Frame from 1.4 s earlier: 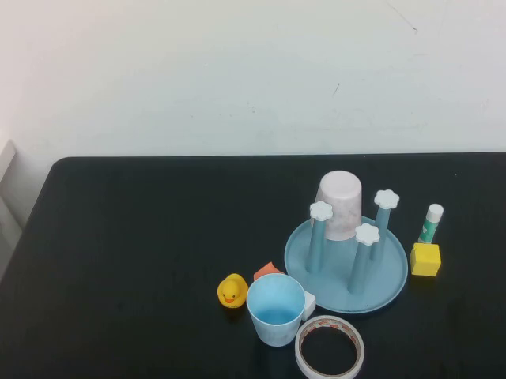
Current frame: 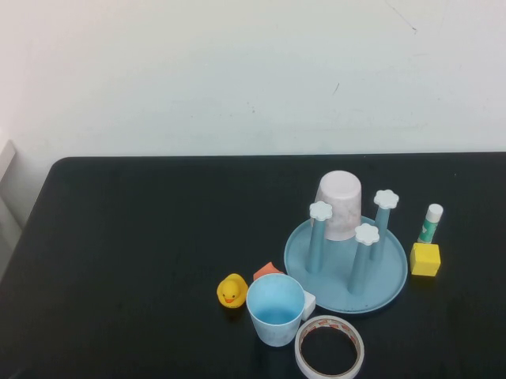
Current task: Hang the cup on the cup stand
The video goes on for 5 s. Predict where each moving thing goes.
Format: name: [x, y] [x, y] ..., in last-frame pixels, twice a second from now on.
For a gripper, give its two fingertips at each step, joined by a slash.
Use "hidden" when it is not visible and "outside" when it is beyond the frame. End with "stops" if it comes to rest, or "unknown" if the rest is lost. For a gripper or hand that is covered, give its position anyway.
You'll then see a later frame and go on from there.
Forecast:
light blue cup: [276, 309] [276, 309] [276, 309] [276, 309] [276, 309] [276, 310] [270, 293] [254, 248] [213, 248] [178, 191] [181, 150]
robot's left gripper: [31, 377]/[31, 377] [22, 356]/[22, 356] [52, 307]/[52, 307] [130, 260]/[130, 260] [245, 258]/[258, 274] [276, 281]/[300, 304] [287, 307]/[289, 308] [276, 234]/[277, 235] [212, 271]/[213, 272] [165, 173]/[166, 174] [189, 126]/[190, 126]
robot's right gripper: outside outside outside outside outside outside outside outside outside outside [467, 293]/[469, 291]

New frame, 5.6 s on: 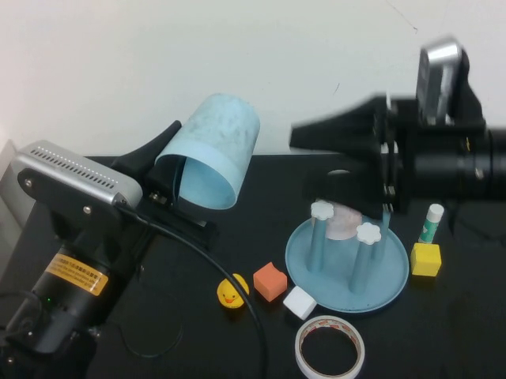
light blue cup: [210, 151] [213, 153] [214, 156] [216, 159] [235, 136] [265, 101] [368, 72] [439, 112] [411, 163] [401, 179] [391, 194]
robot's left gripper: [206, 135]/[207, 136] [206, 135]/[207, 136] [210, 139]/[211, 139] [213, 144]/[214, 144] [211, 142]/[215, 144] [212, 129]/[244, 150] [187, 164]/[193, 167] [162, 221]/[162, 221] [163, 240]/[163, 240] [163, 244]/[164, 244] [163, 247]/[164, 247]
robot's right gripper: [290, 141]/[302, 186] [240, 98]/[261, 148] [215, 92]/[238, 143] [205, 103]/[228, 152] [200, 113]/[221, 152] [232, 72]/[252, 105] [382, 37]/[399, 38] [414, 108]/[443, 76] [390, 165]/[410, 133] [382, 187]/[398, 154] [375, 190]/[390, 160]

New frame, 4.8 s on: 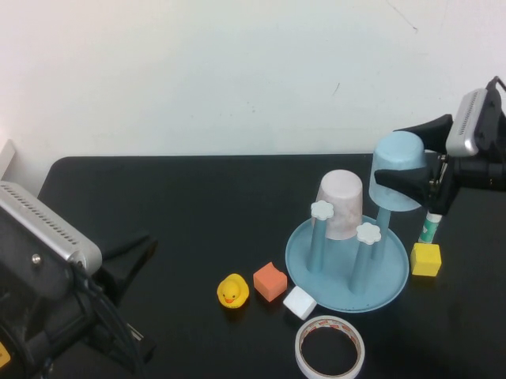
light blue cup: [398, 171] [384, 220] stops
robot's left gripper: [163, 245]/[164, 245] [163, 254]/[164, 254] [79, 320]/[79, 320] [40, 370]/[40, 370] outside outside stops
robot's right gripper: [380, 179]/[396, 146] [373, 201]/[390, 168] [414, 134]/[417, 129] [491, 108]/[491, 107] outside outside outside outside outside outside outside

